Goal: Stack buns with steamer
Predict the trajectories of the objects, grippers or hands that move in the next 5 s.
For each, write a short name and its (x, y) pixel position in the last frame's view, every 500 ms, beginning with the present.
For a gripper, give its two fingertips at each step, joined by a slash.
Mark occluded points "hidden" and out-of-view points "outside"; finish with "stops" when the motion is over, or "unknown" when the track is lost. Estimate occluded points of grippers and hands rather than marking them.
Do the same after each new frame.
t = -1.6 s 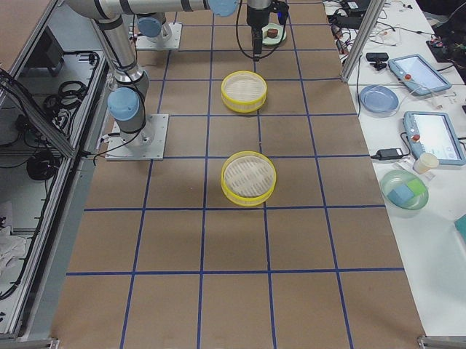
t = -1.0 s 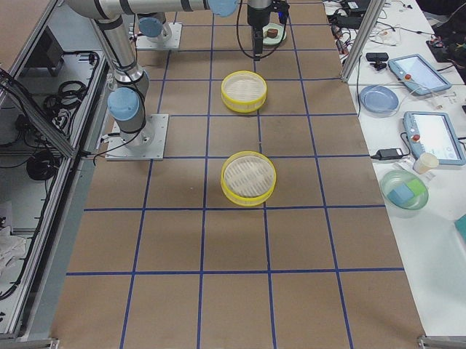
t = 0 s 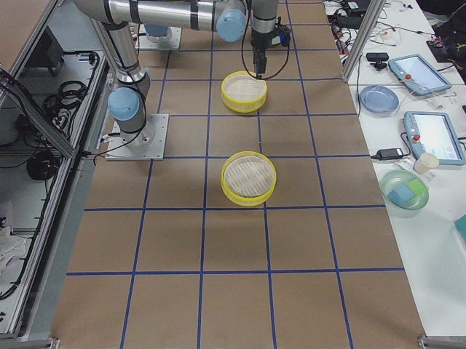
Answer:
yellow steamer tray: (248, 178) (248, 178) (248, 178) (248, 178) (248, 178) (247, 179) (246, 180) (246, 174) (245, 165) (246, 138) (247, 114)
white bun: hidden hidden hidden (264, 31) (264, 31) (264, 30) (265, 28) (258, 45) (248, 69) hidden hidden
robot's left gripper: (258, 8)/(262, 16) (257, 20)/(261, 28) (259, 25)/(263, 33) (259, 28)/(263, 35) (261, 32)/(264, 36) (264, 30)/(265, 30) (266, 26)/(267, 26) (258, 44)/(258, 44) (247, 68)/(247, 69) (244, 75)/(246, 79) (243, 68)/(249, 77)
robot's right gripper: (256, 65)/(258, 79) (261, 97)/(265, 113) (269, 128)/(275, 146) (264, 170)/(273, 188) (258, 186)/(268, 205) (255, 193)/(262, 209) (256, 199)/(258, 205) (257, 200)/(257, 202) (253, 188)/(253, 189) (251, 160)/(252, 162) (251, 127)/(251, 129)

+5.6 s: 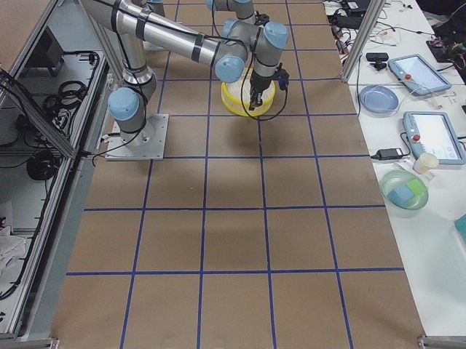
yellow steamer tray: (248, 90) (247, 86) (246, 82) stops
brown bun: hidden hidden hidden (272, 33) (272, 33) (272, 33) (273, 30) (276, 26) (276, 23) (265, 36) (254, 49)
robot's left gripper: (254, 49)/(259, 60) (268, 23)/(272, 33) (270, 7)/(273, 17) (270, 16)/(272, 24) (272, 24)/(273, 31) (273, 28)/(274, 35) (273, 34)/(274, 37) (276, 31)/(276, 31) (277, 23)/(277, 23) (267, 30)/(267, 31) (253, 50)/(254, 50)
robot's right gripper: (251, 107)/(251, 109) (249, 92)/(249, 93) (248, 93)/(249, 94) (248, 92)/(248, 94) (248, 94)/(248, 95) (248, 95)/(248, 97) (248, 96)/(248, 97) (249, 91)/(251, 98) (256, 67)/(260, 80) (258, 41)/(260, 55) (258, 37)/(260, 51)

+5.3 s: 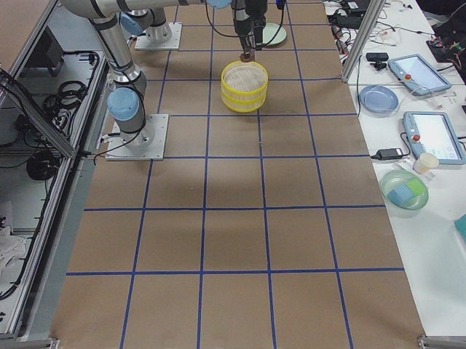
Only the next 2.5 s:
brown bun: (247, 57) (243, 64) (239, 70) (236, 68) stops
robot's left gripper: (247, 57)/(248, 58) (241, 57)/(246, 65) (244, 50)/(249, 60) (261, 26)/(263, 35) outside outside

